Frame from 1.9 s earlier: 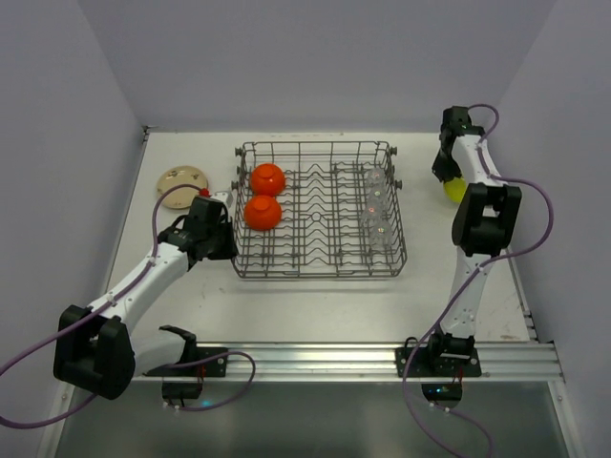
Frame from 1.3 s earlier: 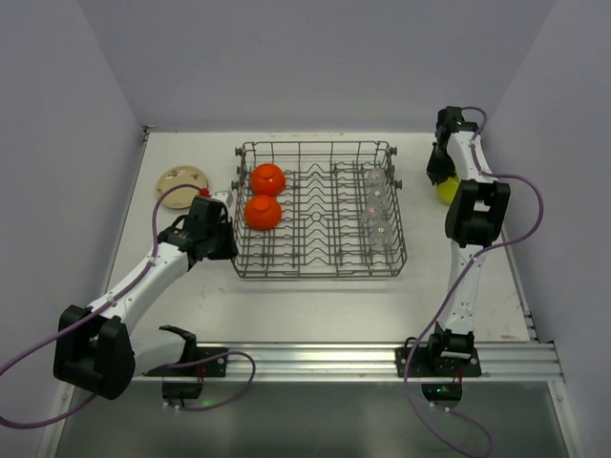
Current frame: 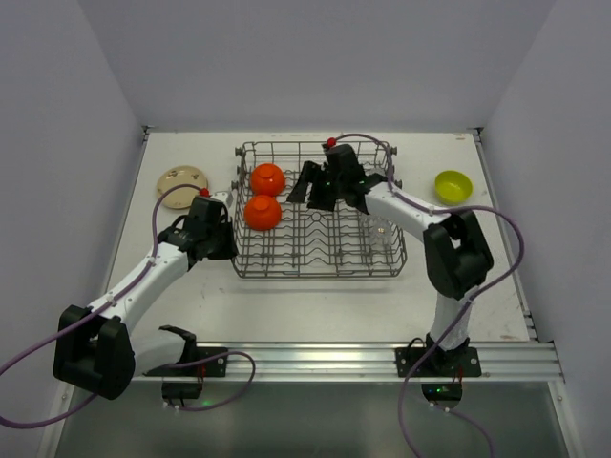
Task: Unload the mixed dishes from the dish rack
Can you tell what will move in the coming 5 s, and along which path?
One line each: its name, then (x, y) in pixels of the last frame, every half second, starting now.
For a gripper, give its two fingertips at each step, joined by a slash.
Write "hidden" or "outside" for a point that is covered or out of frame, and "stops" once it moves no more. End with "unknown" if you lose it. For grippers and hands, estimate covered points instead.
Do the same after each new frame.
robot's right gripper: (289, 198)/(308, 204) (272, 192)/(292, 201) (268, 196)/(288, 205) (265, 200)/(284, 211) (262, 202)/(280, 213) (263, 203)/(279, 213) (262, 204)/(277, 215) (260, 203)/(273, 214) (260, 203)/(268, 211) (258, 202)/(262, 206) (255, 201)/(256, 202)

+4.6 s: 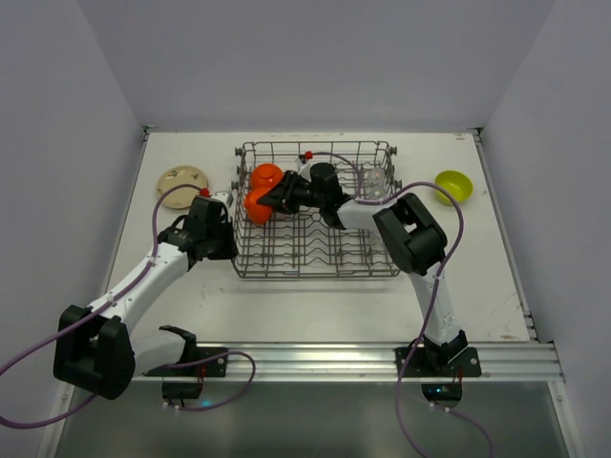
orange bowl: (259, 205) (259, 205) (267, 194) (405, 128) (452, 163) (459, 180) (455, 184) stops
robot's right gripper: (257, 202)/(261, 205) (256, 202)/(257, 202) (263, 191)/(263, 192) (388, 119)/(390, 120) (446, 165)/(448, 166) (444, 176)/(446, 176) (438, 181)/(444, 182) (434, 169)/(444, 171) (307, 160)/(333, 163) (271, 171)/(295, 183) (268, 154)/(290, 170)

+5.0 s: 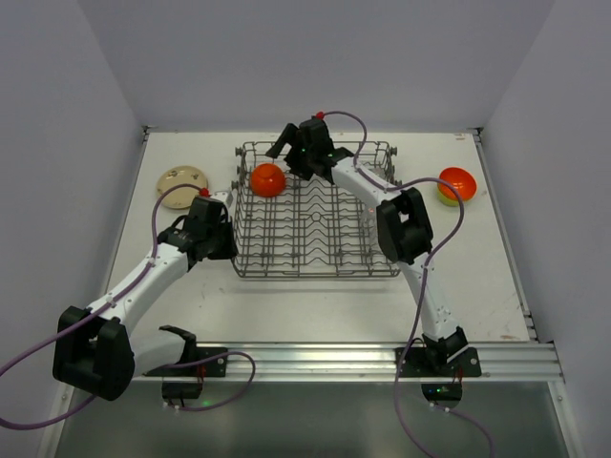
orange bowl: (267, 180) (267, 180) (266, 181) (263, 181) (263, 180) (263, 180) (262, 179) (260, 174) (258, 172) (262, 169) (314, 143)
robot's right gripper: (268, 155)/(291, 170) (269, 165)/(291, 181) (265, 166)/(286, 181) (262, 166)/(282, 181) (262, 167)/(280, 182) (260, 172)/(277, 184) (261, 171)/(276, 183) (257, 163)/(271, 174) (255, 158)/(264, 166) (253, 166)/(254, 167) (257, 172)/(258, 173)

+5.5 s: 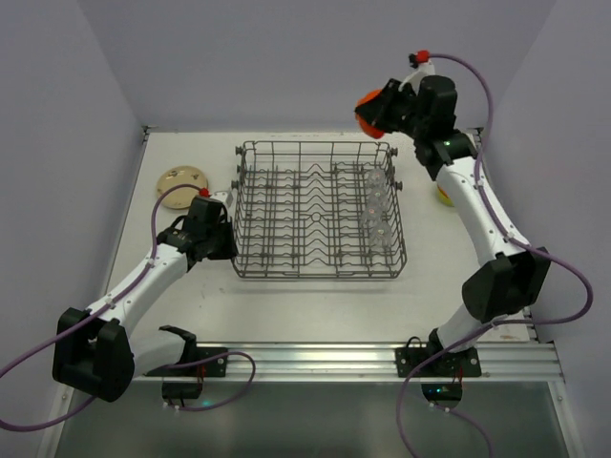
orange bowl: (372, 114) (463, 174) (461, 175) (459, 180) (458, 182) (458, 182) hidden (458, 182) stops
robot's left gripper: (235, 251)/(236, 251) (235, 251)/(236, 251) (235, 251)/(236, 251) (235, 251)/(236, 251) (235, 252)/(236, 252) (223, 248)/(246, 246) (210, 240)/(243, 237) (210, 208)/(244, 207) (195, 220)/(230, 219) (198, 226)/(232, 224) (200, 226)/(235, 225)
robot's right gripper: (356, 110)/(359, 111) (446, 167)/(449, 168) (443, 169)/(446, 170) (439, 172)/(451, 174) (439, 169)/(457, 172) (431, 155)/(452, 160) (416, 185)/(450, 195) (407, 197)/(438, 206) (378, 212)/(406, 213) (370, 226)/(397, 220) (371, 233)/(394, 227)

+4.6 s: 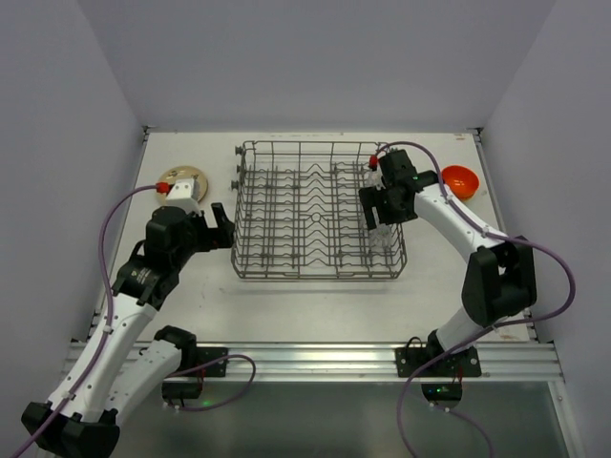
clear drinking glass: (381, 237) (381, 237) (381, 237) (381, 237) (383, 235) (372, 225) (339, 205) (320, 212) (313, 208) (286, 187) (175, 204)
robot's left gripper: (198, 226)/(233, 224) (201, 226)/(235, 225) (200, 226)/(235, 225) (200, 227)/(234, 226) (200, 227)/(234, 226) (199, 227)/(233, 226) (263, 210)/(278, 223) (307, 222)/(308, 234) (309, 224)/(309, 224) (283, 174)/(283, 174) (185, 204)/(185, 204)
robot's right gripper: (370, 228)/(397, 221) (371, 233)/(394, 228) (372, 231)/(392, 227) (375, 231)/(391, 228) (377, 230)/(394, 228) (378, 216)/(396, 214) (345, 199)/(355, 196) (334, 208)/(335, 200) (329, 214)/(327, 206) (331, 201)/(344, 191) (355, 214)/(381, 206)

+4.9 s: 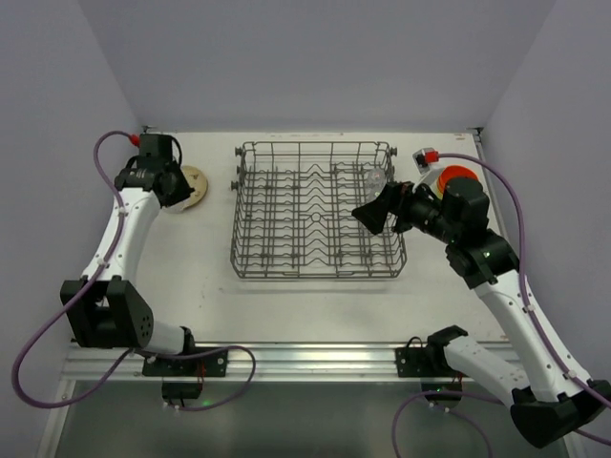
clear drinking glass: (175, 199) (180, 238) (180, 239) (180, 239) hidden hidden hidden hidden hidden hidden hidden
clear drinking glass: hidden hidden hidden hidden (371, 217) (371, 217) (371, 217) (371, 217) (371, 215) (370, 206) (359, 196)
robot's left gripper: (185, 196)/(185, 196) (192, 238)/(192, 238) (181, 237)/(200, 232) (167, 195)/(201, 186) (189, 225)/(222, 224) (191, 225)/(223, 224) (191, 225)/(223, 224) (192, 225)/(224, 224) (191, 225)/(223, 224) (191, 225)/(224, 224) (208, 218)/(237, 220)
robot's right gripper: (354, 210)/(381, 203) (357, 220)/(383, 211) (356, 220)/(382, 211) (351, 215)/(379, 212) (359, 199)/(390, 200) (360, 209)/(388, 210) (362, 212)/(382, 213) (363, 212)/(381, 213) (364, 209)/(382, 210) (364, 200)/(382, 201) (358, 189)/(376, 191)

